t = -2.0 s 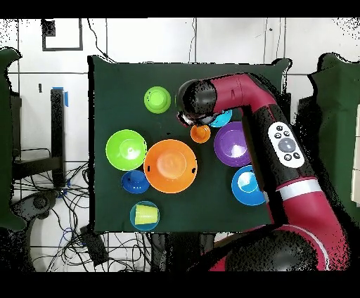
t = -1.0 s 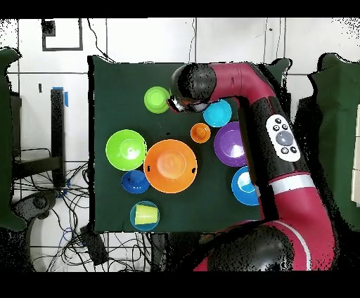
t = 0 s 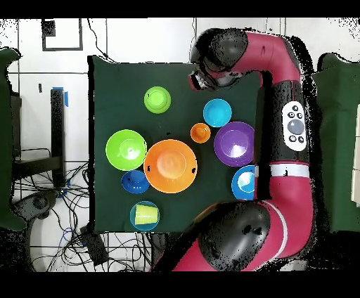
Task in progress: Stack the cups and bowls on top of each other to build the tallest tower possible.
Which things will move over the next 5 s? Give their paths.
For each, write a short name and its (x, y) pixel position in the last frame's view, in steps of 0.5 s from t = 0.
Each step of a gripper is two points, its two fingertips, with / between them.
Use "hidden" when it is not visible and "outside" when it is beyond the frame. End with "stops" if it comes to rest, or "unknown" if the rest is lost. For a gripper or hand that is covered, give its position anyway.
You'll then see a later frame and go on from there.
gripper: (199, 87)/(209, 82) (211, 83)/(221, 79) (216, 87)/(227, 83) (228, 88)/(240, 84) (228, 87)/(239, 82) (218, 94)/(228, 88) (209, 104)/(219, 98) (208, 107)/(217, 101) (210, 108)/(219, 101) (212, 111)/(222, 105) (210, 114)/(220, 108)

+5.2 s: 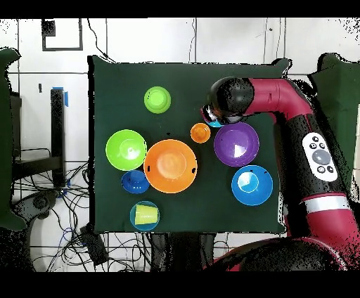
gripper: (209, 114)/(219, 108) (212, 115)/(221, 109) (211, 116)/(220, 110) (208, 123)/(217, 116) (206, 128)/(215, 121) (206, 129)/(214, 122) (205, 131)/(214, 124) (206, 132)/(214, 125) (205, 132)/(214, 126) (204, 133)/(212, 126) (201, 134)/(209, 127)

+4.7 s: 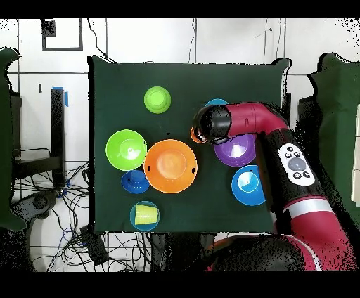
small orange cup: (200, 133) (200, 133) (199, 134) (200, 140) (200, 141) (197, 138) (192, 131) (190, 126) (190, 133) (190, 148) (188, 159)
gripper: (203, 133)/(211, 126) (200, 136)/(209, 129) (202, 139)/(210, 133) (205, 135)/(205, 135) (204, 135)/(204, 135) (203, 132)/(203, 132) (198, 124)/(198, 124) (198, 118)/(198, 118) (199, 125)/(199, 125) (197, 141)/(197, 141) (197, 152)/(197, 152)

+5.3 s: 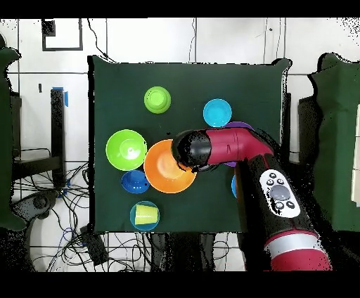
small orange cup: (186, 162) (181, 167) hidden hidden hidden hidden hidden (170, 176) (171, 177) (171, 180) (168, 180)
gripper: (194, 154)/(194, 154) (191, 157)/(191, 157) (194, 161)/(194, 161) (192, 159)/(192, 159) (188, 157)/(188, 157) (187, 161)/(187, 161) (182, 165)/(182, 165) (179, 169)/(179, 169) (178, 174)/(178, 174) (178, 178)/(178, 178) (176, 178)/(176, 178)

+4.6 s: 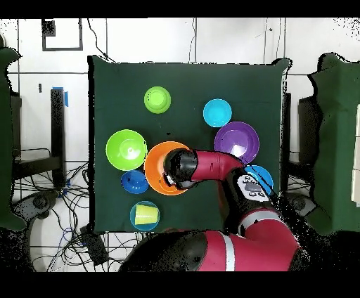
small orange cup: (170, 180) (168, 180) (166, 179) (164, 176) (165, 170) (166, 163) (167, 160) stops
gripper: (177, 178)/(177, 178) (176, 178)/(176, 178) (173, 176)/(173, 176) (171, 171)/(171, 171) (172, 165)/(172, 165) (174, 158)/(174, 158) (175, 153)/(175, 153) stops

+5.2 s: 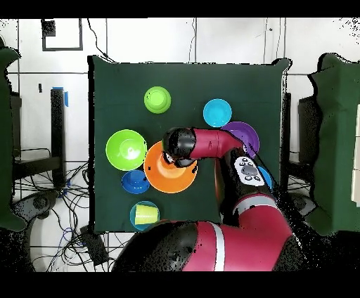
gripper: (177, 155)/(177, 155) (179, 158)/(179, 158) (179, 159)/(181, 157) (175, 160)/(184, 156) (176, 159)/(185, 154) (180, 155)/(190, 150) (183, 155)/(193, 151) (186, 154)/(196, 150) (194, 145)/(205, 141) (198, 136)/(208, 132) (197, 131)/(207, 127)

